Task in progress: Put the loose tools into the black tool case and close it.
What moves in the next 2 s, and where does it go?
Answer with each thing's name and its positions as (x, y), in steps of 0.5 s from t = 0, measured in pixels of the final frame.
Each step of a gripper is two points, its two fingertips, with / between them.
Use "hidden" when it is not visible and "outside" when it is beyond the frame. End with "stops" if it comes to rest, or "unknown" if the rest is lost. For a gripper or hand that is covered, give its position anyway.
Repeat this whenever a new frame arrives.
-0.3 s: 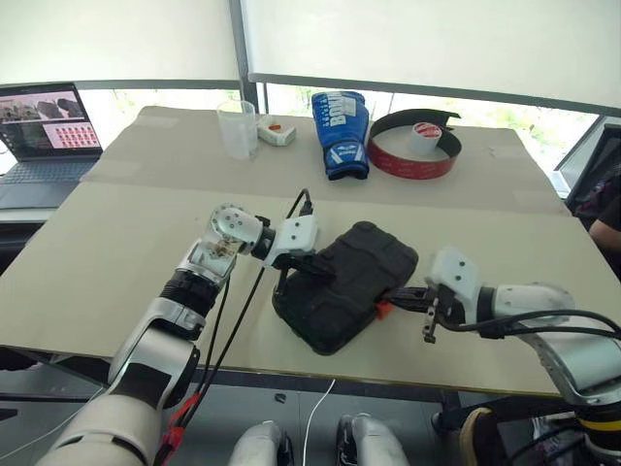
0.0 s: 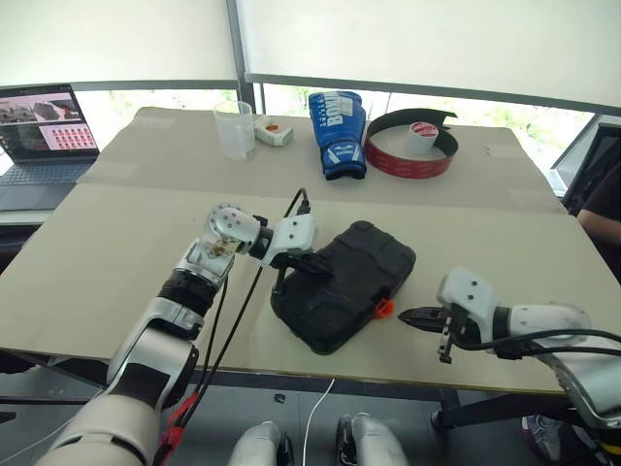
right gripper: (398, 317)/(399, 315) (389, 315)/(390, 312) (383, 311)/(384, 307) stops

